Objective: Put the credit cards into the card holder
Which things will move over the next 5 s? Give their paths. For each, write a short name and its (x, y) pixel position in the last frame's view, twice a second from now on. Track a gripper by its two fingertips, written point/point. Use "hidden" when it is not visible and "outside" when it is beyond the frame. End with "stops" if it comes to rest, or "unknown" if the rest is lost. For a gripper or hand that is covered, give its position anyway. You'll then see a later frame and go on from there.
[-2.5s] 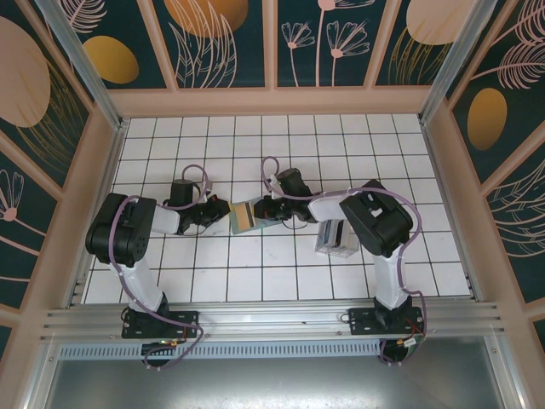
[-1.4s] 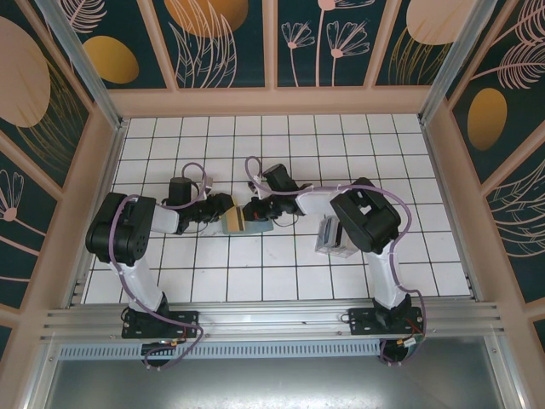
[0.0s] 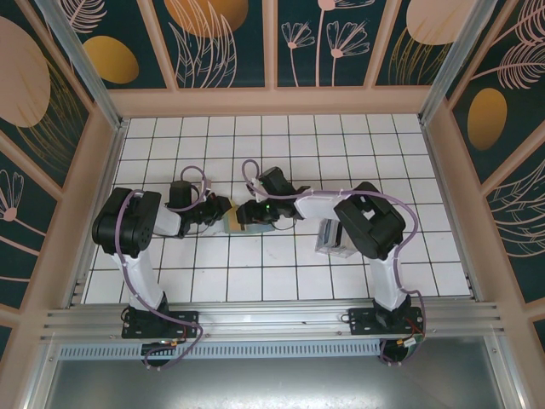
robot's left gripper: (234, 206)/(235, 205) (234, 206)/(234, 206) (234, 206)/(235, 206) (234, 206)/(235, 206) (234, 206)/(237, 202) (234, 206)/(239, 199) stops
robot's right gripper: (238, 220)/(247, 220) (255, 223)/(266, 224) (254, 223)/(258, 224) (255, 220)/(255, 220) (240, 220)/(244, 220) (227, 226)/(236, 224) (239, 218)/(249, 216) (270, 198)/(283, 197) (264, 210)/(275, 211) (254, 217)/(265, 219) (256, 218)/(268, 220)

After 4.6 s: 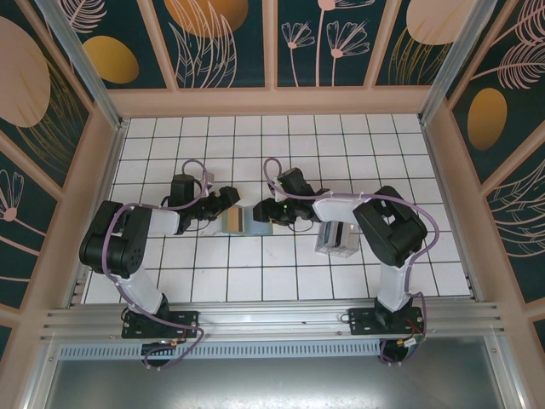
clear plastic card box: (337, 237) (337, 237) (337, 237) (337, 237) (337, 237) (337, 237) (335, 237) (332, 236) (325, 232) stops
robot's right gripper: (254, 217)/(266, 219) (256, 218)/(268, 220) (251, 217)/(259, 218) (227, 225)/(236, 225) (260, 197)/(272, 197) (336, 203)/(362, 219) (327, 218)/(349, 232) (324, 218)/(341, 229) (320, 215)/(335, 224) (326, 220)/(330, 222) (328, 219)/(339, 225)

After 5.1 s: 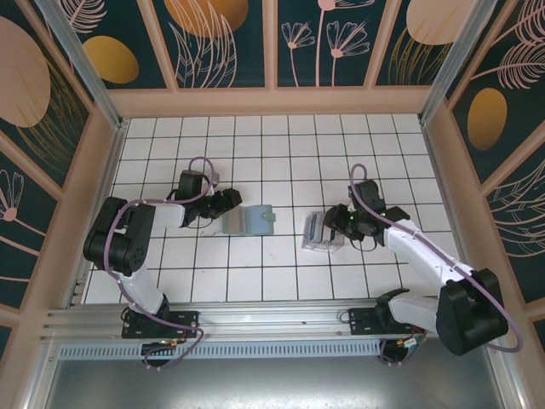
blue credit card: (333, 228) (332, 229) (332, 229) (333, 228) (335, 226) (334, 208) (283, 219) (258, 218) (254, 217) (250, 217) (246, 215)
robot's left gripper: (231, 208)/(242, 201) (231, 208)/(242, 201) (232, 208)/(243, 201) (232, 208)/(243, 201) (232, 208)/(243, 201) (229, 210)/(242, 204) (221, 218)/(238, 209) (216, 225)/(225, 220) (221, 227)/(222, 227) stops
robot's right gripper: (327, 221)/(338, 227) (329, 224)/(333, 226) (332, 224)/(332, 224) (334, 225)/(334, 225) (337, 224)/(337, 224) (339, 207)/(339, 207) (281, 215)/(281, 215) (263, 213)/(263, 213) (259, 213)/(259, 213) (256, 214)/(257, 214) (254, 210)/(254, 210)

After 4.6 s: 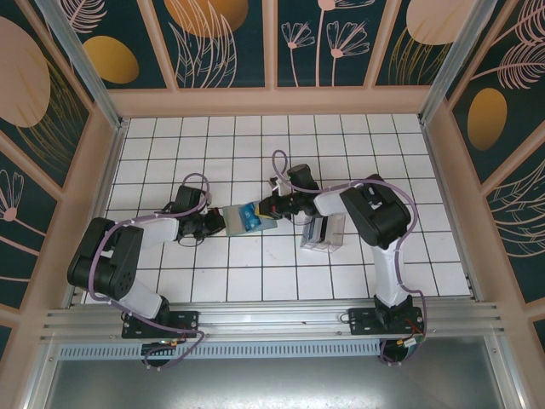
blue credit card: (250, 216) (245, 215) (242, 215) (238, 216) (239, 218) stops
robot's right gripper: (256, 213)/(256, 213) (252, 212)/(252, 212) (245, 215)/(245, 215) (242, 213)/(243, 213) (243, 216)/(251, 217) (261, 209)/(273, 209) (265, 220)/(274, 221) (257, 222)/(266, 224) (248, 218)/(255, 221) (258, 208)/(269, 211) (262, 220)/(273, 222)

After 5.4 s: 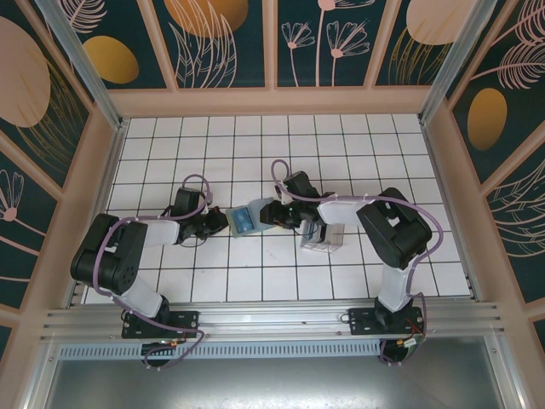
gold card with black stripe: hidden hidden hidden hidden hidden hidden hidden hidden (304, 224) (303, 223) (304, 213)
clear plastic card box: (322, 232) (322, 232) (322, 232) (321, 231) (318, 230) (316, 229) (311, 229) (307, 228) (304, 228) (297, 228) (295, 227)
robot's left gripper: (228, 223)/(228, 223) (228, 223)/(228, 223) (216, 218)/(220, 216) (212, 208)/(233, 198) (204, 203)/(228, 194) (206, 205)/(230, 196) (207, 204)/(230, 195) (206, 206)/(229, 197) (207, 210)/(229, 201) stops
robot's right gripper: (261, 220)/(270, 222) (257, 218)/(266, 219) (237, 225)/(245, 226) (304, 179)/(332, 184) (315, 215)/(338, 226) (310, 216)/(329, 224) (304, 217)/(323, 224) (302, 222)/(317, 226) (298, 224)/(311, 227) (301, 223)/(305, 224) (305, 222)/(306, 222)

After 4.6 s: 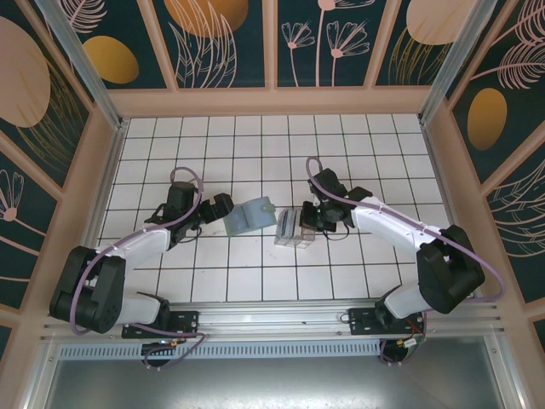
blue-green card holder: (249, 216) (248, 216) (247, 216) (247, 216) (245, 216) (242, 216) (238, 216) stops
blue credit card: (238, 219) (237, 219) (236, 219) (236, 219) (234, 219) (230, 219) (226, 220) stops
gold card with black stripe: (302, 223) (304, 210) (294, 201) (256, 207) (249, 213) (244, 210) (239, 208) (248, 208) (263, 208) (261, 209) (244, 216)
clear plastic card box: (295, 228) (295, 227) (294, 227) (294, 227) (293, 226) (290, 224) (288, 222) (298, 217) (314, 211) (324, 207) (324, 208)
robot's left gripper: (208, 212)/(230, 202) (210, 214)/(231, 204) (202, 215)/(225, 205) (202, 227)/(224, 215) (207, 232)/(222, 223) (209, 230)/(215, 225) (207, 227)/(215, 221) (199, 222)/(209, 215) (199, 222)/(210, 215) (203, 225)/(214, 218) (207, 227)/(214, 222)
robot's right gripper: (303, 224)/(304, 224) (307, 222)/(307, 222) (295, 199)/(295, 199) (258, 212)/(258, 212) (253, 214)/(253, 214) (245, 207)/(245, 208) (244, 204)/(244, 204) (271, 228)/(272, 228) (305, 217)/(305, 217) (259, 208)/(259, 208) (253, 215)/(253, 215)

